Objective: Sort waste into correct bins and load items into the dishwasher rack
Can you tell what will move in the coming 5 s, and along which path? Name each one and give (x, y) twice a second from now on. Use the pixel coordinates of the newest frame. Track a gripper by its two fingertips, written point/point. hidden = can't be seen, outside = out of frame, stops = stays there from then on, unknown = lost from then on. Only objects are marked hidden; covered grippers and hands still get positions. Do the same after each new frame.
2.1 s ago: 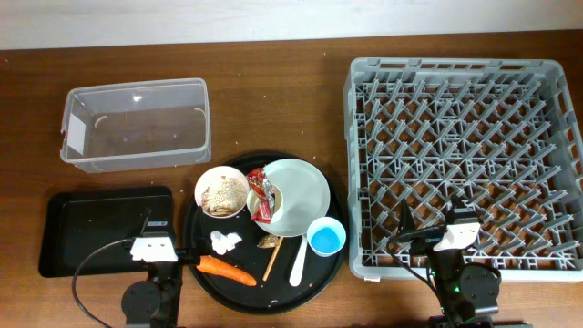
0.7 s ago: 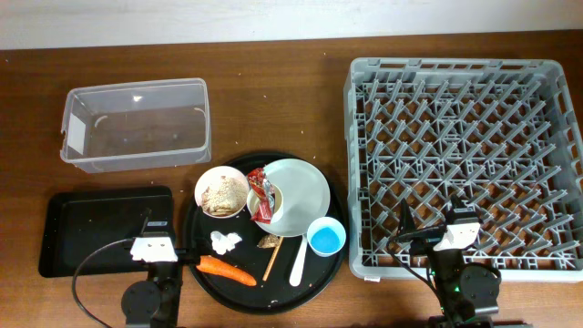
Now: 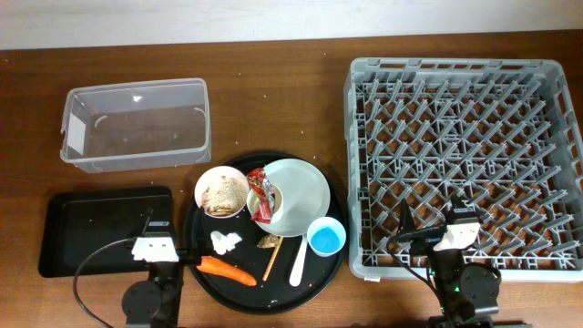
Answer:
red snack wrapper: (261, 195) (261, 195) (261, 195) (261, 195) (261, 195) (261, 195) (258, 192) (237, 172) (186, 145) (169, 135) (169, 135)
robot's left gripper: (150, 209)/(199, 208) (150, 209)/(199, 208) (151, 209)/(200, 208) (149, 199)/(200, 200) (164, 208)/(212, 208) (210, 176)/(252, 178) (252, 180)/(265, 181) (235, 139)/(235, 139) (127, 122)/(168, 109) (156, 190)/(198, 174) (186, 247)/(220, 238)
robot's right gripper: (404, 200)/(451, 196) (404, 200)/(451, 196) (400, 201)/(445, 197) (409, 210)/(456, 209) (406, 203)/(455, 207) (410, 205)/(459, 209) stops

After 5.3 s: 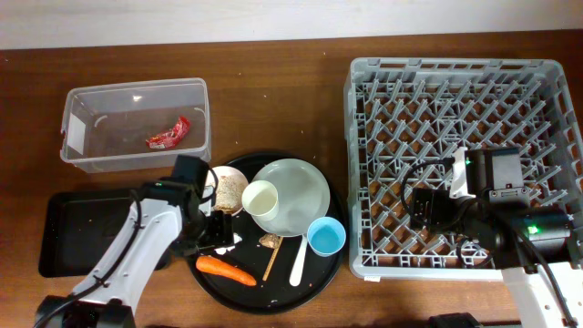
crumpled white tissue: (225, 241) (227, 242) (221, 244) (184, 164) (172, 150) (170, 150) (170, 150) (170, 150) (170, 150) (170, 150) hidden
white cup: (261, 200) (261, 200) (261, 200) (261, 200) (261, 200) (261, 200) (261, 200) (260, 200) (259, 180) (294, 142) (328, 138)
robot's left gripper: (197, 249)/(230, 242) (216, 240)/(226, 239) (216, 241)/(216, 241) (157, 115)/(167, 112) (153, 143)/(195, 133) (129, 211)/(177, 191) (206, 188)/(238, 185) (269, 198)/(292, 206) (278, 188)/(278, 188) (295, 133)/(295, 133) (321, 138)/(321, 138)
robot's right gripper: (411, 206)/(461, 210) (411, 206)/(461, 210) (411, 206)/(461, 210) (411, 206)/(461, 210) (411, 206)/(461, 211) (406, 208)/(454, 211) (389, 212)/(434, 212) (389, 212)/(434, 213) (389, 213)/(434, 213) (354, 196)/(382, 182) (346, 190)/(363, 166)

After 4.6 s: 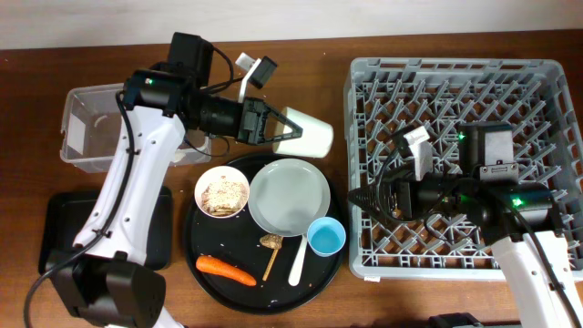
white cup: (303, 134) (329, 140) (336, 147) (340, 145) (340, 143) (343, 138) (357, 131) (439, 132) (544, 148) (551, 188) (537, 195)
robot's left gripper: (301, 131)/(301, 131) (322, 140)/(322, 140) (331, 151)/(331, 151) (332, 147)/(332, 147) (331, 145)/(331, 145) (330, 145)/(331, 149) (296, 135)/(304, 139) (226, 155)/(247, 158) (161, 167)/(192, 163) stops
robot's right gripper: (350, 196)/(375, 180) (345, 188)/(362, 162) (346, 176)/(361, 147) (346, 174)/(359, 147) (348, 167)/(357, 144) (349, 163)/(358, 144) (355, 154)/(368, 139) (429, 137)/(458, 133) (547, 160)/(576, 173) (548, 181)/(571, 196) (524, 179)/(561, 205)

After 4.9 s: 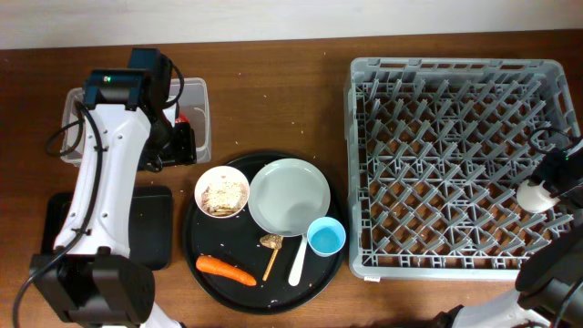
light blue cup: (326, 236) (326, 236) (326, 236) (326, 236) (326, 236) (317, 186) (313, 142) (329, 124) (334, 129) (338, 133) (339, 131)
robot's left gripper: (158, 167)/(189, 162) (162, 165)/(198, 160) (250, 188)/(284, 195) (298, 226)/(322, 237) (308, 228)/(317, 232) (306, 230)/(306, 230) (291, 131)/(291, 131) (313, 121)/(313, 121) (319, 127)/(319, 127) (322, 124)/(322, 124) (323, 121)/(323, 121)
robot's right gripper: (534, 186)/(556, 201) (515, 154)/(554, 184) (442, 162)/(486, 176) (442, 163)/(488, 177) (442, 163)/(488, 177) (443, 163)/(488, 177) (415, 161)/(446, 165) (364, 154)/(369, 135) (361, 145)/(355, 124) (358, 146)/(353, 126) (355, 147)/(351, 128)

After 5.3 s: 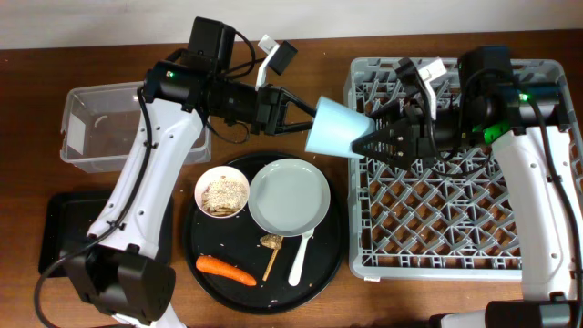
light blue cup: (340, 129) (415, 137) (490, 145) (521, 154) (513, 164) (506, 171) stops
robot's left gripper: (324, 119)/(324, 121) (279, 125)/(290, 126) (212, 141)/(232, 141) (210, 141)/(230, 142) (210, 141)/(230, 142) (210, 141)/(230, 141) (201, 145)/(222, 145) (158, 168)/(183, 165) (140, 173)/(165, 167) stops
robot's right gripper: (354, 146)/(351, 131) (375, 138)/(381, 128) (487, 143)/(514, 151) (514, 155)/(542, 165) (507, 157)/(532, 168) (492, 153)/(539, 173) (466, 146)/(507, 167) (352, 161)/(395, 151) (312, 188)/(341, 180) (316, 193)/(339, 190) (324, 207)/(342, 204)

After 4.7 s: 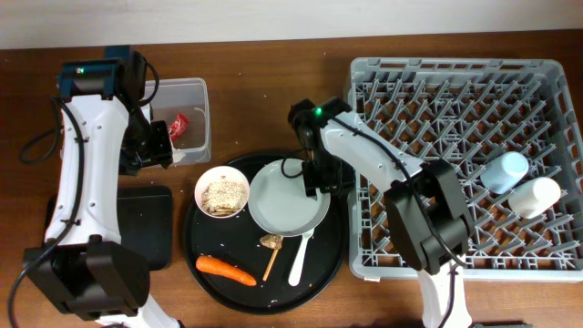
pale grey plate: (289, 197) (289, 199) (290, 200) (287, 200) (280, 198) (282, 189) (329, 134) (462, 62) (526, 61) (500, 89) (514, 91)
pink bowl with food scraps: (221, 191) (221, 191) (221, 191) (219, 192) (212, 200) stops
white plastic fork: (302, 250) (302, 251) (302, 252) (304, 251) (308, 241) (313, 239) (310, 242) stops
brown food scrap: (271, 241) (270, 243) (270, 244) (270, 244) (269, 252) (269, 257) stops
robot's right gripper: (317, 200)/(340, 196) (325, 207)/(343, 205) (322, 206)/(340, 204) (312, 210)/(329, 208) (318, 204)/(320, 204) (318, 195)/(319, 195) (357, 130)/(357, 130) (529, 66)/(530, 66) (568, 75)/(568, 75) (547, 98)/(547, 98) (559, 101)/(560, 101)

